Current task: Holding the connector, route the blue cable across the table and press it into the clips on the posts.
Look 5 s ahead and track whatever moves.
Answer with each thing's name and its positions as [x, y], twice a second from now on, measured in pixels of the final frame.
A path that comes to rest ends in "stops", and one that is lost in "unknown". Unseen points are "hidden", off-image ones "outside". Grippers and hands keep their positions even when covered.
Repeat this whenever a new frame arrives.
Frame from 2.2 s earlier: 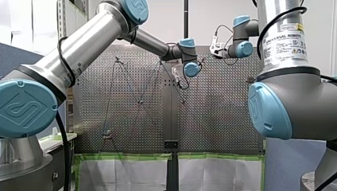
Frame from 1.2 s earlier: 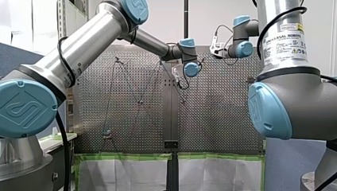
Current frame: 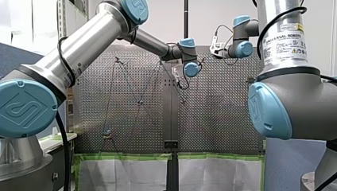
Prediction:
robot's left gripper: [193, 63] [193, 63] [193, 63] [193, 63] [193, 63] [193, 63] [193, 63] [193, 72] [193, 72] [193, 72] [193, 65]

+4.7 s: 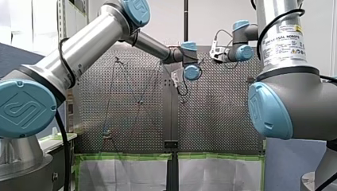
robot's left gripper: [194, 71] [194, 65] [194, 75] [196, 63] [188, 54] [179, 45] [167, 38] [155, 41] [146, 49] [134, 58] [131, 71]

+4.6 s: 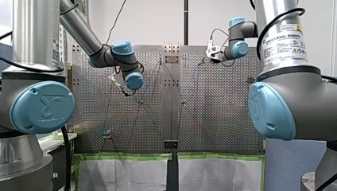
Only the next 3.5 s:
robot's left gripper: [132, 60] [132, 73] [134, 75] [136, 87] [139, 100] [139, 104] stops

